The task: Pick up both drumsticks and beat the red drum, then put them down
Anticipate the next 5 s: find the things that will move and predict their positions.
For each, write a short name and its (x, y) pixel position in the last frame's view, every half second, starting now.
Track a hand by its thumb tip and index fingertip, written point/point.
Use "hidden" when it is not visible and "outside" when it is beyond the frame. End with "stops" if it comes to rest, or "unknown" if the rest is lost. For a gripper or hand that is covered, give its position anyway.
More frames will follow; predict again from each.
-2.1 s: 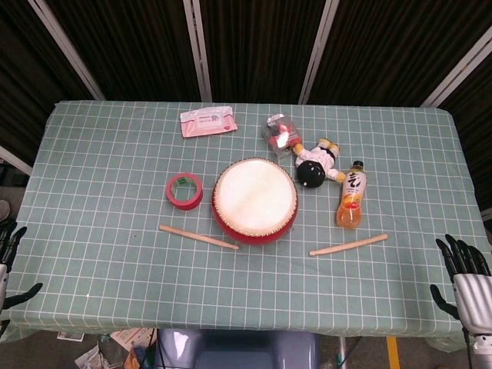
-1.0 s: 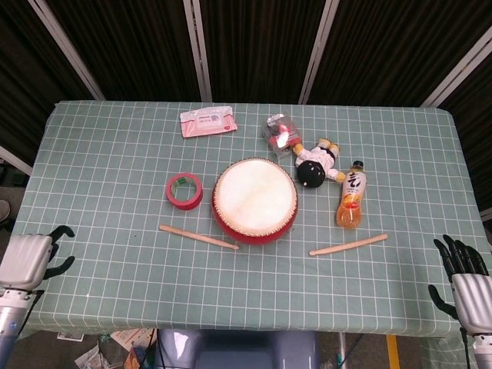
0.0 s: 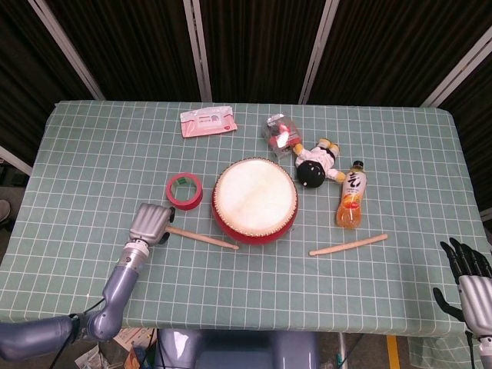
wooden drumstick: (198, 237) (199, 237) (200, 234) (185, 233) (156, 233) (141, 234) (140, 236) (142, 236) stops
left robot hand: (168, 233)/(171, 220) (178, 235)/(181, 227) (178, 233)/(180, 225) (160, 230)/(162, 222) (129, 232)/(130, 224) (113, 234)/(113, 226) (112, 234)/(113, 227) (115, 234)/(115, 227) stops
right robot hand: (435, 289)/(442, 243) (436, 289)/(444, 243) (435, 289)/(442, 242) (432, 286)/(438, 240) (409, 274)/(407, 242) (376, 260)/(371, 243) (361, 252)/(357, 238) (356, 245)/(354, 233) (363, 244)/(361, 231) (366, 244)/(364, 233) (364, 246)/(362, 229)

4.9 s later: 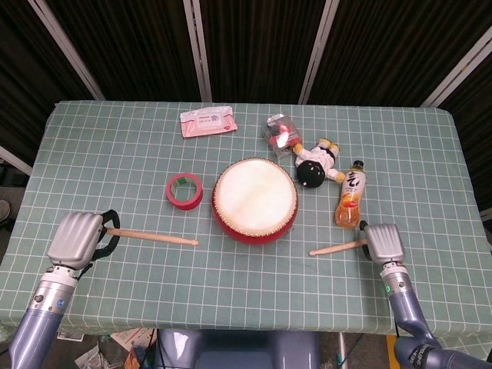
wooden drumstick: (145, 235) (148, 238) (145, 236) (145, 236) (147, 234) (148, 232) (159, 204) (177, 178) (189, 166) (181, 167) (173, 169)
wooden drumstick: (349, 245) (349, 245) (350, 246) (354, 247) (351, 247) (366, 233) (370, 214) (355, 204) (334, 188) (311, 194) (339, 187)
left robot hand: (117, 234)/(118, 227) (119, 235)/(120, 228) (117, 234)/(117, 227) (116, 234)/(117, 227) (118, 234)/(118, 226) (118, 231)/(119, 223) (130, 203)/(130, 195) (148, 177)/(148, 168) (160, 165)/(161, 157) (153, 165)/(154, 157) (145, 168)/(145, 160)
right robot hand: (364, 246)/(362, 228) (364, 248)/(361, 231) (366, 249)/(363, 236) (372, 249)/(370, 240) (371, 248)/(369, 238) (386, 238)/(386, 229) (390, 223)/(390, 214) (375, 212)/(376, 203) (355, 196)/(354, 187) (330, 200)/(329, 191) (361, 191)/(361, 182)

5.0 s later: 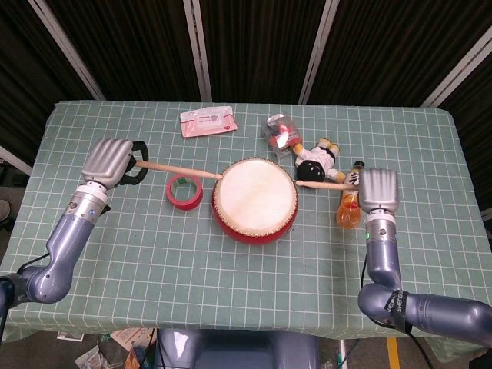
wooden drumstick: (173, 169) (207, 175) (227, 184) (233, 177) (227, 155) (209, 144) (193, 149) (210, 162) (227, 184) (213, 195) (211, 208)
wooden drumstick: (339, 187) (364, 176) (381, 183) (379, 181) (357, 184) (328, 189) (326, 197) (345, 177) (373, 181) (380, 185) (382, 212)
left robot hand: (145, 168)/(145, 160) (178, 171)/(179, 163) (199, 184)/(201, 175) (204, 174)/(206, 166) (196, 154)/(197, 146) (179, 143)/(179, 135) (165, 149)/(165, 141) (181, 159)/(182, 151) (199, 180)/(201, 172) (187, 194)/(190, 185) (181, 207)/(183, 199)
right robot hand: (361, 191)/(361, 182) (387, 183)/(387, 175) (403, 191)/(404, 183) (402, 189)/(403, 180) (381, 190)/(380, 182) (352, 195)/(351, 186) (347, 204)/(347, 194) (367, 186)/(368, 176) (395, 191)/(396, 182) (402, 195)/(404, 187) (406, 221)/(406, 213)

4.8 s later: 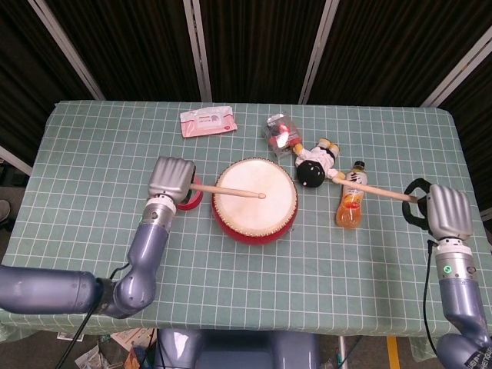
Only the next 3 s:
wooden drumstick: (220, 191) (198, 233) (195, 254) (198, 262) (194, 276) stops
wooden drumstick: (381, 192) (383, 243) (382, 268) (380, 274) (376, 276) stops
left robot hand: (189, 191)/(191, 182) (169, 232)/(171, 224) (168, 254)/(169, 245) (173, 259)/(175, 244) (168, 260)/(172, 235) (157, 254)/(163, 218) (109, 264)/(110, 212)
right robot hand: (405, 202)/(406, 194) (407, 249)/(406, 241) (404, 273)/(403, 265) (403, 279)/(401, 270) (402, 277)/(397, 265) (401, 274)/(395, 252) (412, 275)/(415, 230)

